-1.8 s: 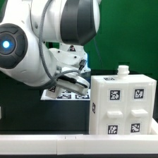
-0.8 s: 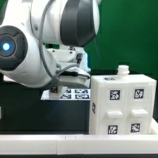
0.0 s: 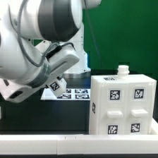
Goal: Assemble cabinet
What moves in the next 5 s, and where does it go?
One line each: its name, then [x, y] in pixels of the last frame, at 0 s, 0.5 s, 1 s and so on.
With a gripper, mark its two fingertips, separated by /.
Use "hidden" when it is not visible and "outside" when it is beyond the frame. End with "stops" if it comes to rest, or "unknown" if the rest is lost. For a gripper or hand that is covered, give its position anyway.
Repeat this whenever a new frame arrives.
white rectangular cabinet top: [56, 85] [55, 85] [54, 86] [57, 90] [64, 96] stops
robot gripper: [49, 87]/[60, 79] [48, 88]/[57, 76] [46, 90]/[55, 76] [44, 94]/[55, 73] [41, 97]/[58, 68] [38, 95]/[60, 69] [39, 93]/[66, 72] [41, 91]/[71, 75] [43, 91]/[75, 80] [45, 93]/[78, 87] [47, 97]/[74, 92]

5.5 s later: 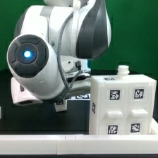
white rectangular cabinet top: [60, 96] [58, 93] [55, 90] [51, 86] [47, 84] [43, 83] [39, 84] [37, 86] [36, 90] [34, 94] [32, 100]
robot gripper: [54, 95]/[66, 93] [51, 93]/[63, 89] [49, 92]/[60, 86] [44, 92]/[54, 80] [41, 92]/[49, 77] [41, 92]/[43, 76] [39, 92]/[37, 75] [37, 94]/[34, 73] [35, 98]/[32, 67] [32, 97]/[29, 63] [31, 94]/[30, 60]

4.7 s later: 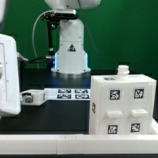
white rectangular cabinet top: [33, 97] [32, 102] stops
robot gripper: [30, 95]/[28, 62] [32, 93]/[32, 59] [32, 95]/[32, 60] [27, 98]/[30, 64] [15, 97]/[29, 68] [9, 85]/[34, 70] [10, 86]/[39, 76] [12, 88]/[43, 81] [13, 89]/[48, 87] [21, 92]/[51, 93] [13, 98]/[45, 99]

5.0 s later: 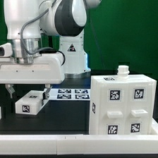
white rectangular cabinet top: [32, 102] [32, 102] [38, 97] [56, 71] [65, 59] [72, 50] [82, 46] [95, 46] [108, 45] [120, 51] [128, 60]
robot gripper: [13, 98]/[45, 99] [16, 103]/[48, 103] [25, 98]/[49, 99] [43, 71]/[70, 71] [50, 59]/[79, 59] [57, 50]/[88, 50] [65, 46]/[98, 46] [78, 47]/[112, 45] [90, 47]/[126, 45] [101, 53]/[137, 51] [109, 62]/[143, 60]

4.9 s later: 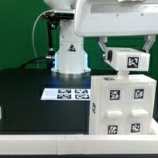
white rectangular cabinet top: [128, 59] [127, 65] [126, 67] [125, 68] [127, 69] [130, 69] [131, 69] [129, 70] stops
white cabinet body with two doors: [122, 107] [121, 107] [120, 107] [122, 107] [125, 107] [127, 108] [127, 108] [125, 108] stops
robot gripper: [110, 61]/[144, 59] [109, 66]/[142, 64] [108, 69]/[141, 67] [108, 69]/[141, 68] [111, 67]/[140, 70] [118, 66]/[135, 71] [123, 65]/[134, 71] [122, 65]/[140, 69] [118, 61]/[148, 62] [114, 58]/[156, 56] [117, 59]/[151, 55]

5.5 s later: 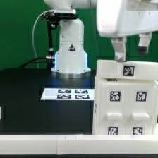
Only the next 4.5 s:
white rectangular cabinet top: [129, 70] [129, 70] [129, 71] [131, 71] [134, 71] [135, 71] [133, 71] [129, 72] stops
white cabinet body with two doors: [125, 108] [125, 108] [125, 108] [125, 108] [128, 107] [131, 107] [129, 108] [125, 109] stops
robot gripper: [122, 62]/[142, 55] [123, 66]/[140, 59] [123, 70]/[139, 63] [116, 67]/[146, 65] [117, 65]/[149, 66] [122, 63]/[145, 68] [123, 62]/[145, 67] [120, 59]/[152, 61] [114, 59]/[157, 59] [115, 63]/[157, 59]

